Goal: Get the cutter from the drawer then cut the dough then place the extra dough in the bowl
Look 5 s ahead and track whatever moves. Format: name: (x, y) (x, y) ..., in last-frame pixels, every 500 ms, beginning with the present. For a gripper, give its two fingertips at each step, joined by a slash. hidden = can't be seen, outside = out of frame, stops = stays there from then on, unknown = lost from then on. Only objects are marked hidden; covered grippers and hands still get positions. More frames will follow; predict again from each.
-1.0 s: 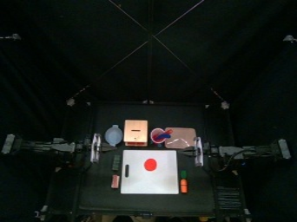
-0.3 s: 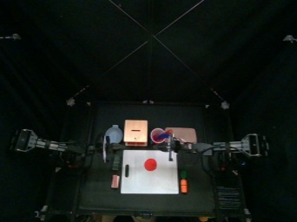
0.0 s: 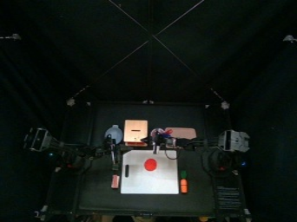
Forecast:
wooden drawer with red front: (136, 137) (136, 137) (136, 137) (136, 137) (136, 137) (136, 137) (136, 137) (136, 138) (135, 140) (135, 143) (135, 145)
left gripper: (134, 148)/(134, 149) (140, 147)/(140, 148) (133, 147)/(132, 150) (141, 147)/(135, 149) (143, 148)/(138, 145) (142, 148)/(137, 146) (139, 147)/(137, 146) (138, 149)/(137, 148) (138, 151)/(137, 150) (138, 153)/(137, 152) (138, 155)/(137, 155)
right gripper: (141, 140)/(141, 140) (130, 134)/(130, 135) stops

